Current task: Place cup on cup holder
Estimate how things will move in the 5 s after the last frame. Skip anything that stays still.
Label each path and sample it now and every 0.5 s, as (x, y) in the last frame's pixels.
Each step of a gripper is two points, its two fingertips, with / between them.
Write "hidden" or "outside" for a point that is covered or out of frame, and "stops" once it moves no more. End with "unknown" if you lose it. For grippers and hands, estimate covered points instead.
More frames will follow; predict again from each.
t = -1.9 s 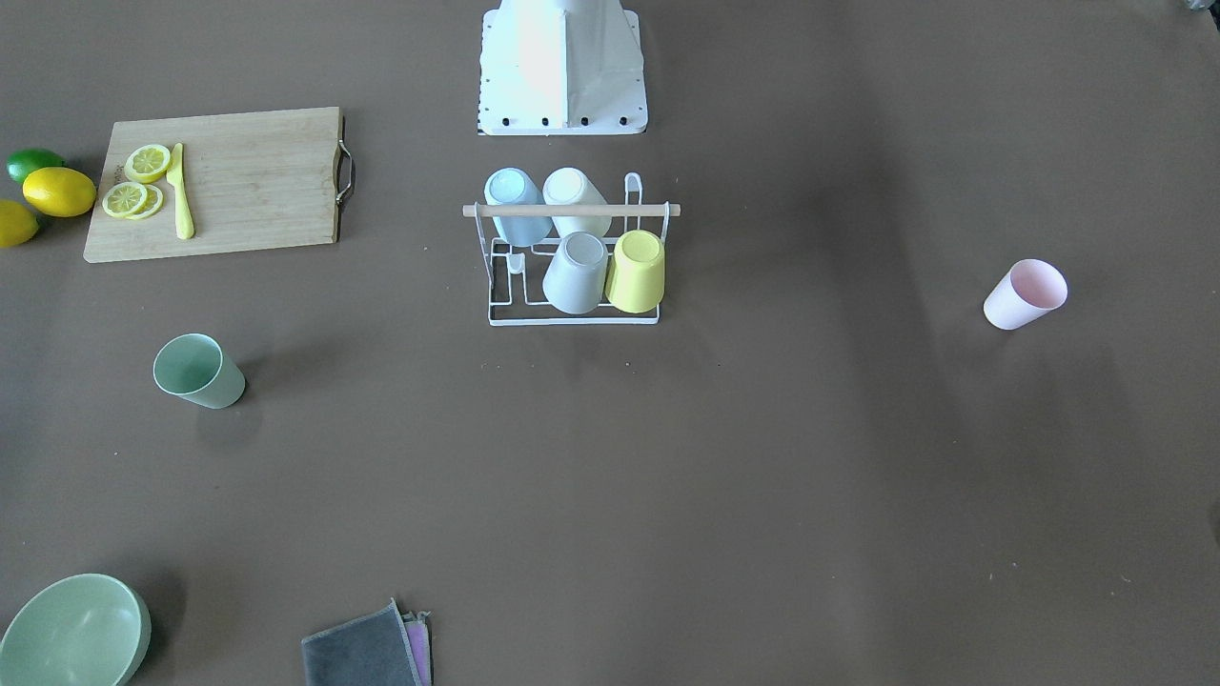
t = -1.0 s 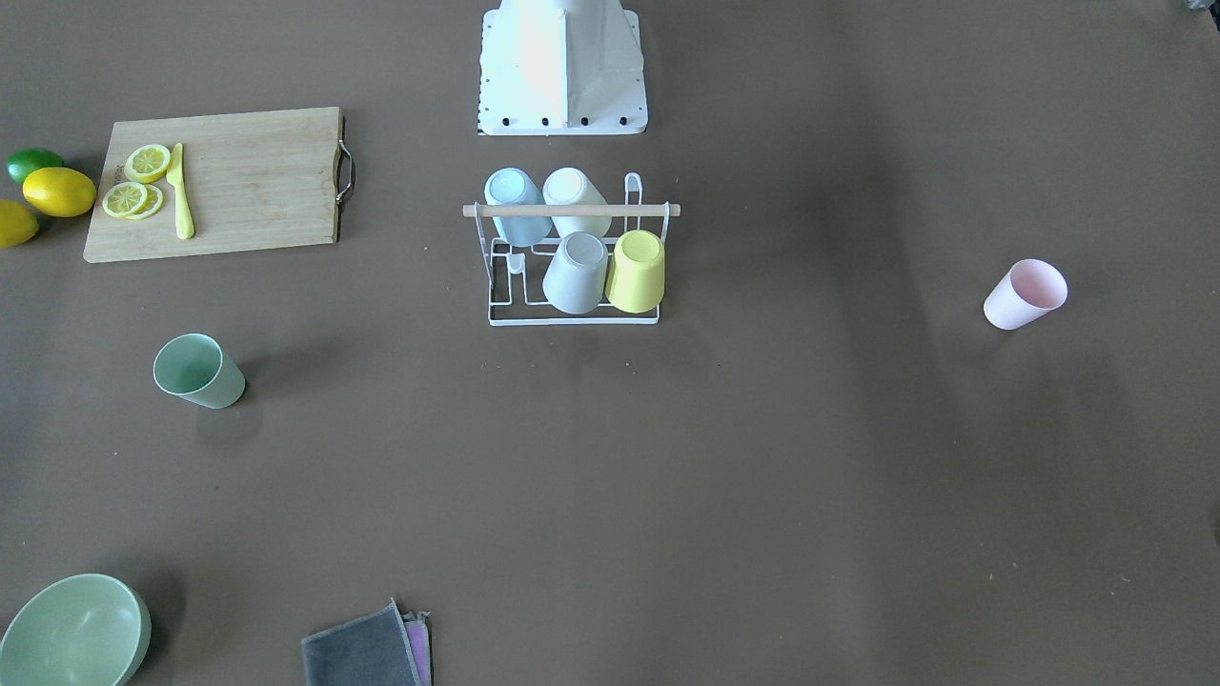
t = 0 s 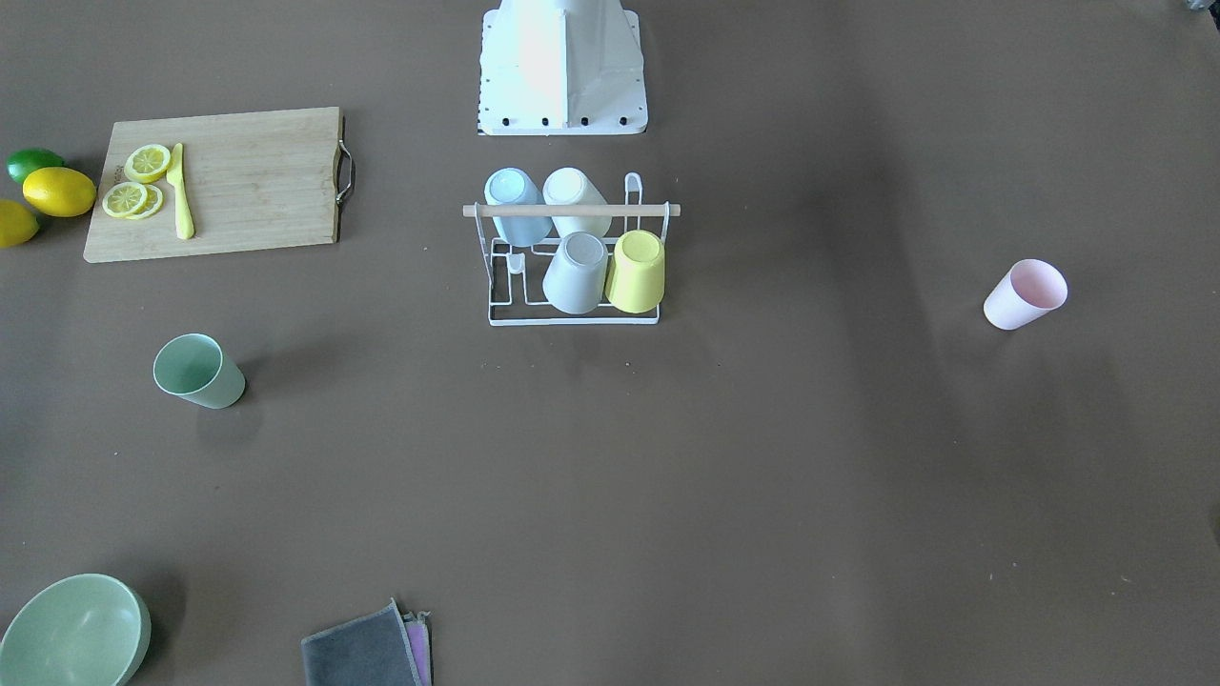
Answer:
robot's left gripper: outside outside outside outside outside outside/(1195, 277) (1204, 305)/(1121, 302) (1133, 333)/(1054, 326) (1092, 346)/(1019, 329) (1061, 356)/(993, 335) (1039, 352)/(975, 331)
robot's right gripper: outside outside outside outside outside (11, 316)/outside (119, 379)/(24, 419) (214, 385)/(137, 432) (254, 366)/(193, 416) (252, 357)/(199, 410) (244, 349)/(195, 403)

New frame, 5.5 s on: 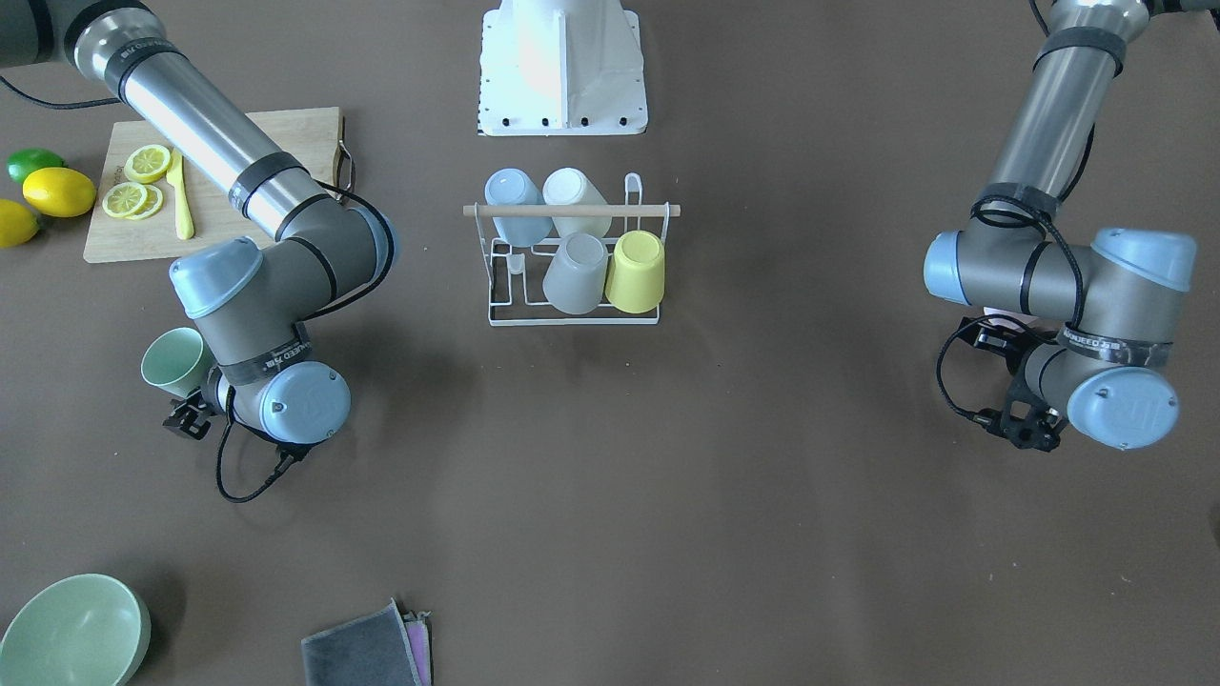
mint green cup: (187, 366) (132, 357) (77, 349) (38, 358) (23, 377) (45, 375) (79, 368) (102, 352) (128, 329) (135, 316) (142, 303)
pink cup: (1024, 293) hidden hidden hidden (1024, 293) (1026, 292) (1047, 281) hidden (1112, 312) (1057, 354) (1003, 395)
robot's left gripper: (1037, 344)/(974, 324) (1038, 336)/(975, 317) (1045, 331)/(982, 311) (1045, 327)/(983, 307) (1045, 322)/(984, 302) (1037, 315)/(990, 298) (1044, 303)/(1002, 287) (1093, 317)/(1048, 293) (1130, 344)/(1080, 316) (1147, 398)/(1094, 367) (1088, 455)/(1031, 421)
robot's right gripper: (231, 345)/(184, 399) (223, 341)/(179, 393) (162, 334)/(128, 377) (70, 343)/(32, 389) (49, 343)/(6, 390) (86, 347)/(49, 399) (121, 345)/(93, 399) (144, 329)/(124, 386) (178, 306)/(161, 365) (199, 284)/(176, 344) (212, 274)/(178, 337)

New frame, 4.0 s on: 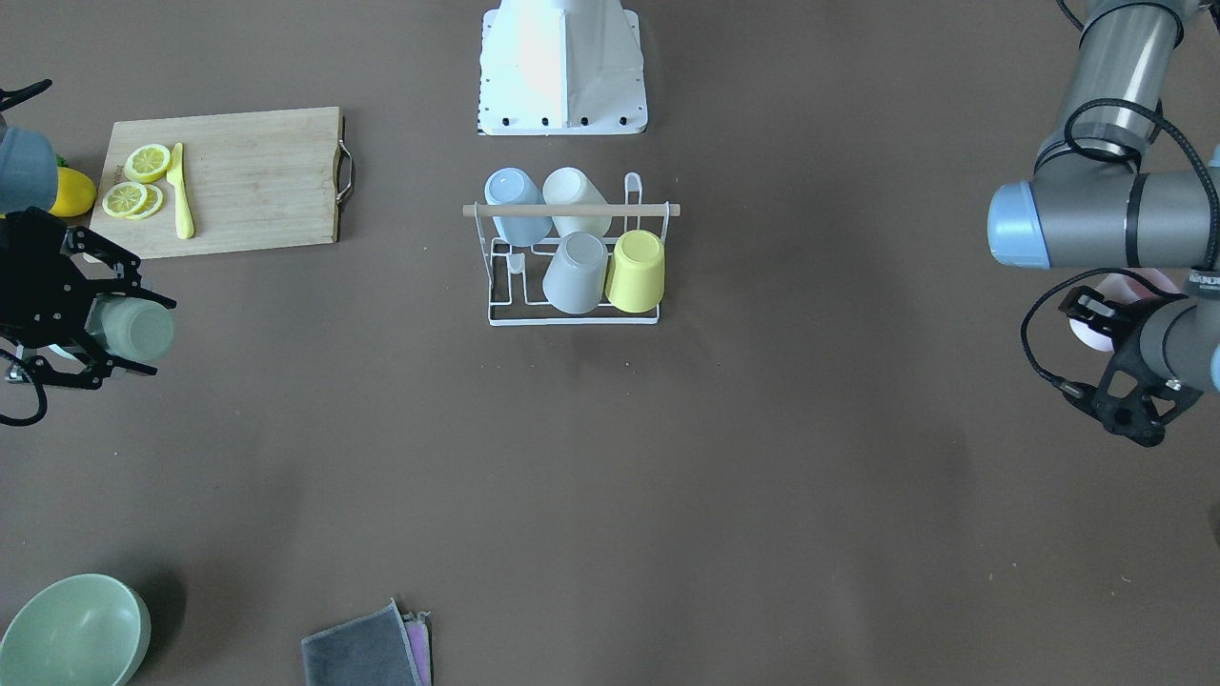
mint green cup: (128, 330) (135, 317) (142, 305) (170, 291) (256, 273) (355, 249) (459, 227) (512, 235) (527, 240) stops
pink cup: (1117, 309) (1063, 350) (1008, 391) (939, 401) (831, 326) (747, 257) (699, 194) (650, 131) (640, 126) (635, 134) (636, 152)
robot's left gripper: (1126, 339)/(1076, 311) (1148, 393)/(1095, 363) (1100, 450)/(1043, 417) (938, 442)/(889, 402) (808, 363)/(768, 316) (742, 294)/(714, 239) (684, 230)/(657, 174) (648, 148)/(622, 99) (644, 136)/(616, 91) (629, 155)/(600, 112) (636, 172)/(606, 129)
robot's right gripper: (175, 308)/(158, 367) (198, 285)/(176, 345) (211, 274)/(179, 336) (216, 291)/(168, 357) (274, 300)/(222, 365) (421, 226)/(387, 291) (517, 211)/(488, 272) (563, 223)/(535, 277) (577, 229)/(551, 279) (573, 237)/(548, 286) (571, 240)/(546, 287)

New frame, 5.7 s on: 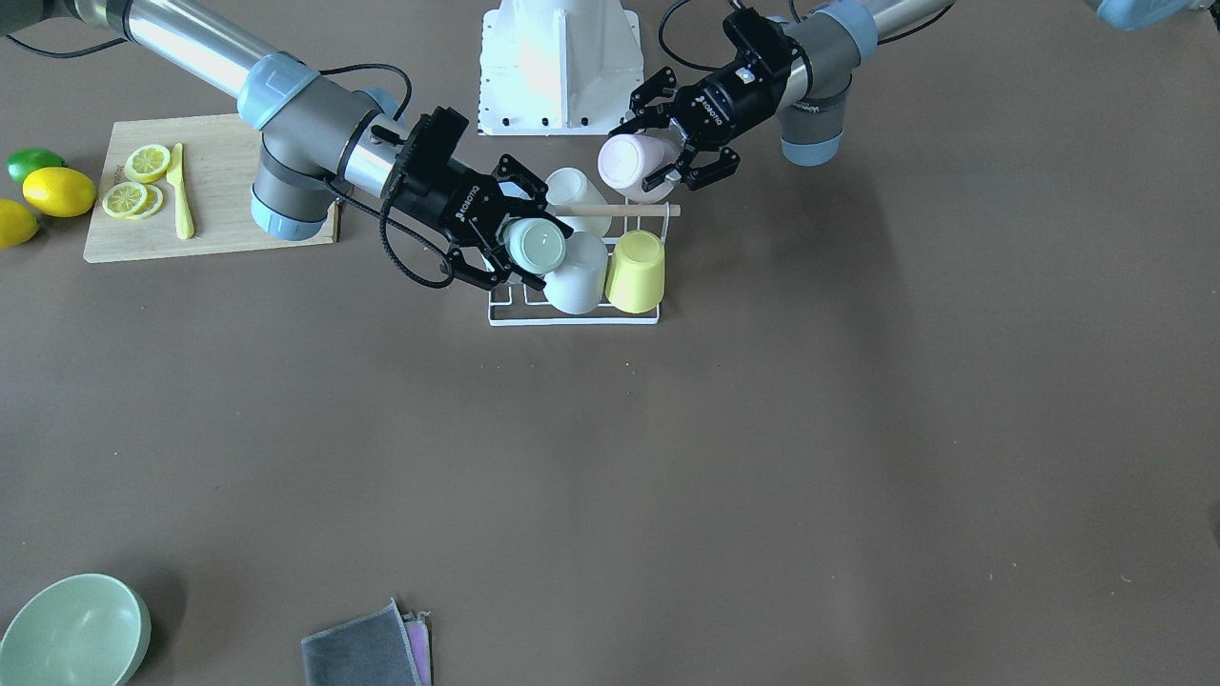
mint green cup: (530, 250) (524, 262) (519, 275) (515, 284) stops
pink cup: (639, 166) (637, 176) (636, 185) stops
robot's left gripper: (640, 185)/(609, 144) (637, 190)/(607, 150) (644, 195)/(612, 151) (653, 190)/(613, 133) (654, 196)/(609, 137) (703, 273)/(646, 207) (861, 407)/(796, 342) (950, 443)/(874, 389) (1046, 355)/(972, 323) (1124, 315)/(1049, 300) outside/(1159, 296)
robot's right gripper: (571, 237)/(547, 284) (572, 236)/(547, 284) (548, 228)/(513, 294) (548, 230)/(511, 296) (544, 237)/(506, 303) (522, 247)/(482, 316) (473, 256)/(429, 327) (387, 290)/(332, 355) (336, 337)/(267, 385) (325, 336)/(249, 376) (249, 303)/(159, 324)

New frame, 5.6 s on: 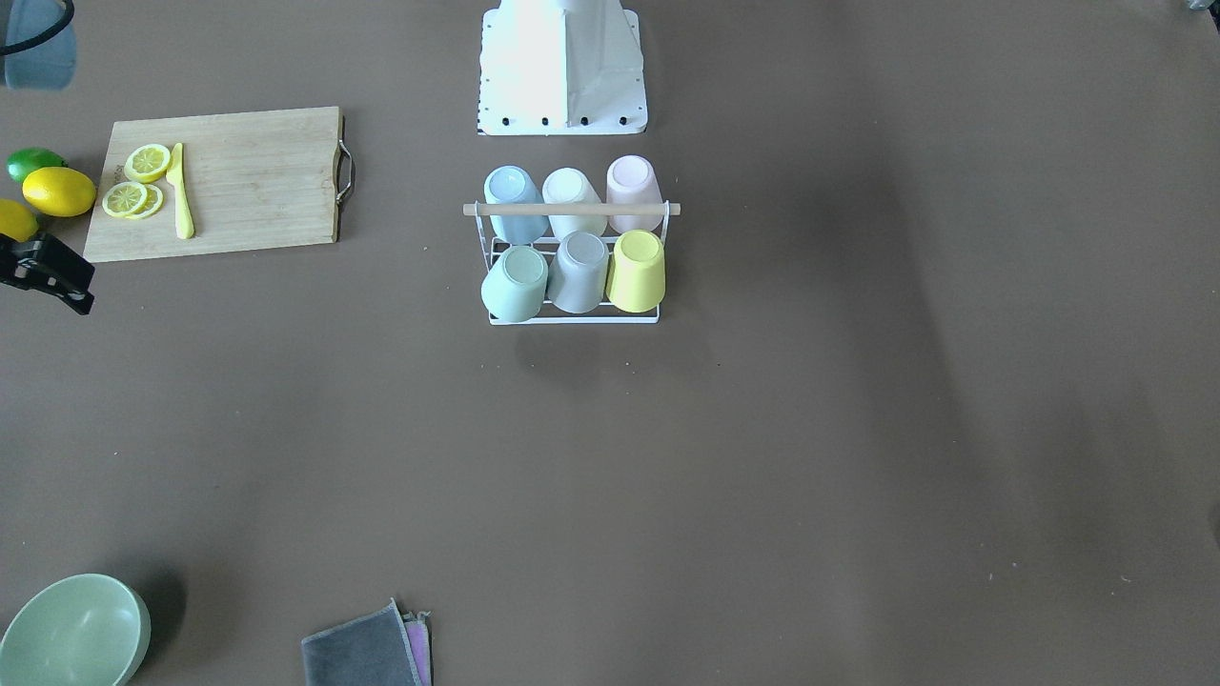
robot's right gripper: (88, 306)/outside outside outside outside outside outside outside stops

